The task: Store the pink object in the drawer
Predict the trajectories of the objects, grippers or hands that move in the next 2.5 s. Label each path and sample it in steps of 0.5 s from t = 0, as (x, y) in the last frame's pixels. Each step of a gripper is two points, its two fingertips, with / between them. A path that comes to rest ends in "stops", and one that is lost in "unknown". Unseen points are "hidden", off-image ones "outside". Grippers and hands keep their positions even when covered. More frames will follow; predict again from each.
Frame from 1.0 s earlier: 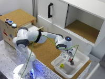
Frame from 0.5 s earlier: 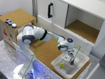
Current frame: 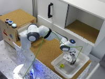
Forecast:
small pink object: hidden hidden (71, 55) (69, 50) (64, 41) hidden
gripper: (73, 59)/(67, 56) (71, 59)/(69, 58) (71, 58)/(69, 56) (71, 50)/(69, 49) (65, 41)/(62, 40) (54, 32)/(52, 32)

